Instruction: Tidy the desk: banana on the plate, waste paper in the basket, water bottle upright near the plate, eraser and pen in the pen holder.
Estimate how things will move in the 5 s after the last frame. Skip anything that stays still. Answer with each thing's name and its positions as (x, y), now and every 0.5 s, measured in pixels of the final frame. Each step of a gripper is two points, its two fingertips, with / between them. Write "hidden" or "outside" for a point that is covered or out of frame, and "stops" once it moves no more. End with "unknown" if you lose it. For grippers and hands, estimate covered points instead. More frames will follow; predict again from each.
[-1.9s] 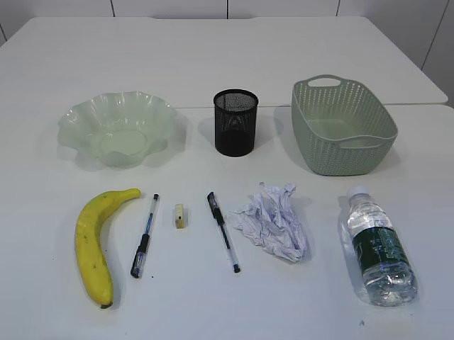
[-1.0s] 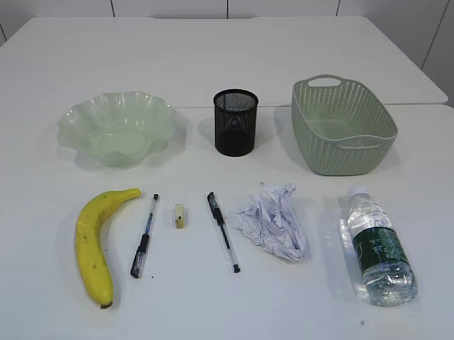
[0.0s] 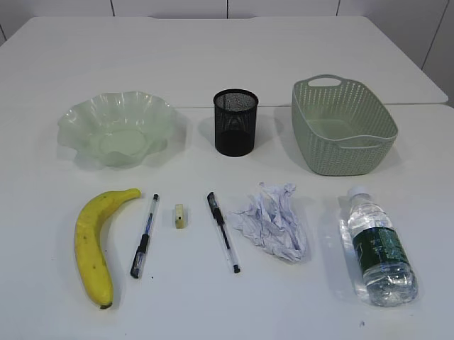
robot's left gripper: outside outside outside outside outside outside outside outside (24, 201)/(52, 200) (71, 207)/(107, 202) (71, 207)/(106, 201)

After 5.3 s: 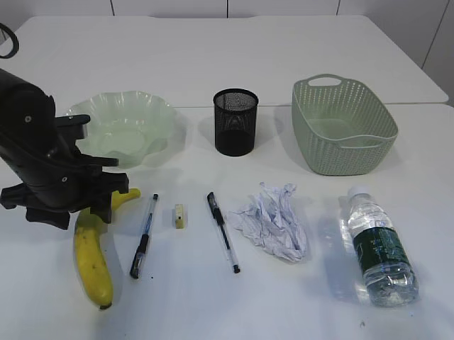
yellow banana: (96, 241) (96, 241) (95, 242) (92, 241) (95, 207) (103, 151) (115, 81) (116, 90) (119, 108) (122, 121) (126, 123)
robot's left gripper: (73, 221)/(108, 216) (74, 237)/(108, 232) (80, 234)/(103, 232) (79, 236)/(99, 233) (72, 210)/(92, 208) (81, 160)/(100, 156) (101, 61)/(116, 53) (104, 91)/(115, 82) (108, 115)/(117, 104) (107, 121)/(122, 103) (96, 92)/(115, 76)

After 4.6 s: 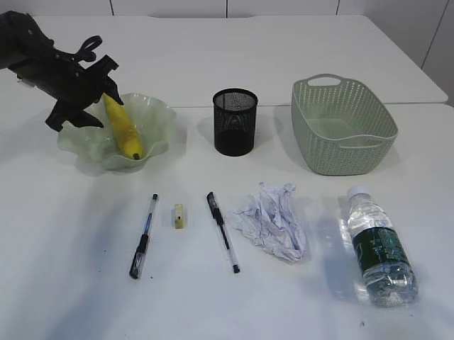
robot's left gripper: (106, 119)/(122, 101) (87, 84)/(109, 70) (40, 99)/(69, 97) outside/(21, 123) outside outside outside outside outside outside outside
robot's right gripper: outside outside outside outside outside outside (358, 179)/(388, 169) (284, 183)/(310, 174) (272, 215)/(305, 199) (263, 227)/(294, 212) (263, 219)/(286, 208)

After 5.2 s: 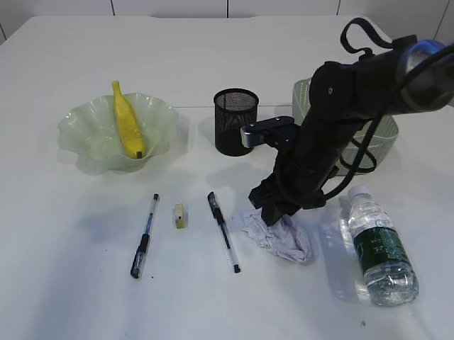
crumpled white paper: (276, 231) (272, 218) (274, 175) (299, 130) (338, 95) (342, 101) (336, 125) stops
robot's right gripper: (265, 221)/(282, 214) (270, 210)/(270, 210) (276, 167)/(277, 167) (312, 111)/(312, 111) (356, 75)/(357, 75) (344, 89)/(361, 91) (342, 97)/(369, 99) (354, 83)/(383, 85) (373, 97)/(404, 99) (370, 200)/(402, 198) (358, 209)/(400, 207)

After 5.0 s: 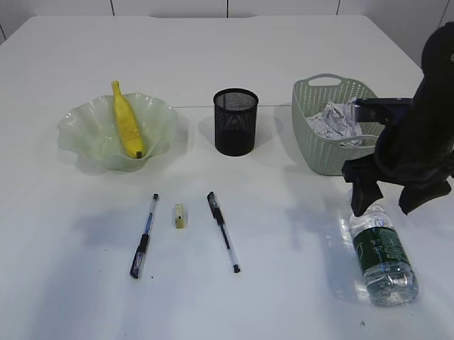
clear water bottle with green label: (380, 249) (380, 249) (380, 249) (381, 249) (383, 249) (385, 247) (389, 241) (397, 224) (380, 213) (304, 167) (216, 101)
robot's right gripper: (357, 211)/(399, 209) (348, 214)/(389, 213) (344, 218)/(383, 218) (343, 224)/(382, 223) (351, 222)/(380, 221) (354, 222)/(377, 221) (357, 226)/(379, 223) (360, 195)/(382, 191) (360, 188)/(381, 184) (248, 144)/(262, 137) (175, 41)/(188, 38)

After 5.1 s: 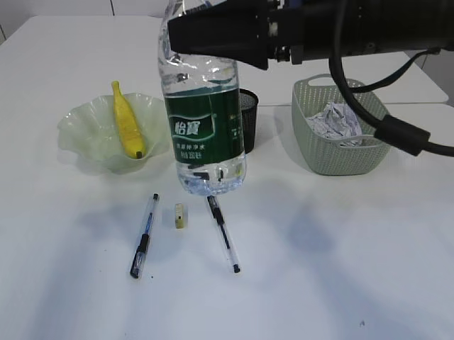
clear water bottle with green label: (201, 91) (199, 84) (201, 83) (205, 79) (209, 78) (205, 79) (189, 85) (159, 94) (149, 95) stops
robot's left gripper: outside outside outside/(3, 90) outside/(16, 72) (62, 41)/(82, 44) (116, 66)/(131, 77) (156, 88)/(169, 104) (155, 83)/(168, 93) (158, 84)/(166, 92) (158, 86)/(166, 93) (158, 89)/(167, 97)
robot's right gripper: (173, 27)/(186, 24) (171, 18)/(184, 15) (171, 18)/(184, 15) (178, 18)/(192, 16) (182, 17)/(197, 15) (182, 17)/(197, 14) (162, 11)/(175, 9) (111, 18)/(127, 14) (108, 9)/(124, 4) (109, 11)/(125, 6) (105, 10)/(132, 5)

